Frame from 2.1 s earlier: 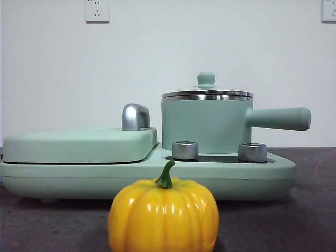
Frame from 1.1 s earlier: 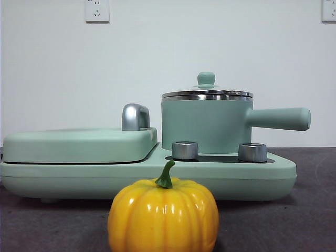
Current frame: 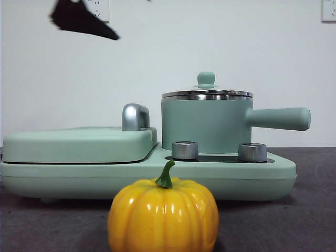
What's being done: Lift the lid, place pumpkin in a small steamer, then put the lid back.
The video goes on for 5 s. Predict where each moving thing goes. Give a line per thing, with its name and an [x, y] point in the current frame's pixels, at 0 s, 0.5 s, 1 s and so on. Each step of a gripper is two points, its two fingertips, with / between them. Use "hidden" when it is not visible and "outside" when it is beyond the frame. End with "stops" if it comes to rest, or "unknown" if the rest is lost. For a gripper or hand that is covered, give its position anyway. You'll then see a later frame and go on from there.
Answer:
glass lid with green knob: [207, 90] [207, 90] [207, 90] [207, 90] [198, 72] [185, 45] [147, 37] [111, 42] [90, 46] [80, 47] [79, 47]
left gripper: [119, 38]/[150, 0] [173, 52]/[208, 27] [191, 75]/[230, 61] [198, 86]/[228, 81] [191, 65]/[212, 62] [177, 35]/[199, 31] [141, 26]/[162, 24] [105, 31]/[125, 31] [85, 36]/[104, 37] [75, 37]/[94, 38] [75, 37]/[94, 38]
right gripper: outside outside outside outside outside outside [257, 0]/[306, 38] [211, 21]/[271, 68] [163, 97]/[237, 126] [134, 179]/[216, 183] [124, 223]/[209, 207]

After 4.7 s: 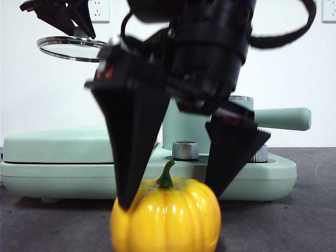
yellow pumpkin: [165, 217] [172, 218] [174, 144] [183, 62] [197, 73] [202, 102] hidden hidden hidden hidden hidden
right gripper: [124, 209]/[210, 202] [124, 235]/[208, 212] [127, 159]/[206, 143] [149, 68]/[210, 68] [172, 80]/[216, 79] [180, 110]/[218, 107] [181, 121]/[218, 119] [182, 124]/[218, 122] [181, 124]/[218, 122] [179, 124]/[221, 122] [180, 103]/[226, 105]

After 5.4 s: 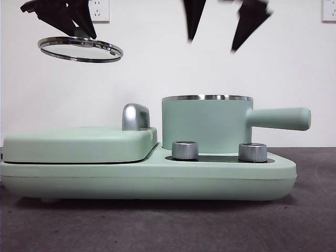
glass lid with green knob: [81, 47] [108, 42] [142, 37] [176, 46] [198, 71] [204, 81] [206, 89] stops
left gripper: [76, 38]/[95, 38] [102, 31]/[123, 31] [135, 25]/[156, 23] [169, 35]/[190, 30] [190, 62]/[210, 58] [196, 73]/[216, 70] [199, 83]/[218, 80] [199, 77]/[221, 72] [181, 34]/[219, 13] outside outside

